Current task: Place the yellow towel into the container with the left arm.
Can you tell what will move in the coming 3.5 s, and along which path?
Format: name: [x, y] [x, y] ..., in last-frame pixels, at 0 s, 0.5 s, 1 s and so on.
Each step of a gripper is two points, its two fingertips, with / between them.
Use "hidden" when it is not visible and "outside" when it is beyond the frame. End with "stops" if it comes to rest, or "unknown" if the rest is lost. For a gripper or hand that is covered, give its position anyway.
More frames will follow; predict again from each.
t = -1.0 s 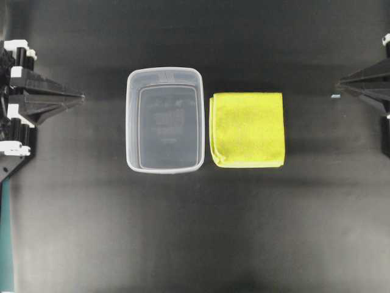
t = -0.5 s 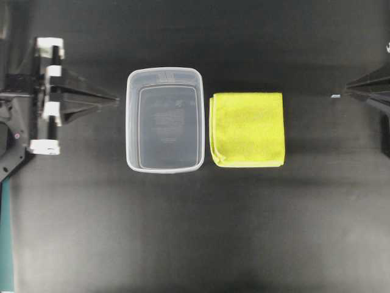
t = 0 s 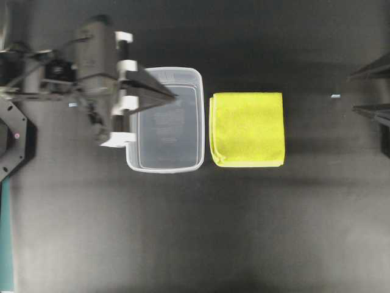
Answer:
yellow towel: [247, 130] [247, 130] [247, 130] [248, 130] [245, 128] [213, 113] [165, 113] [169, 123]
robot's left gripper: [174, 93]/[174, 98] [225, 81]/[227, 114] [261, 90]/[263, 131] [251, 103]/[253, 139] [254, 126]/[254, 132] [220, 88]/[220, 96] [168, 99]/[169, 106] [168, 95]/[170, 133]
robot's right gripper: [359, 109]/[355, 70] [376, 100]/[374, 53] [385, 95]/[384, 47] [389, 93]/[388, 46] outside outside outside outside

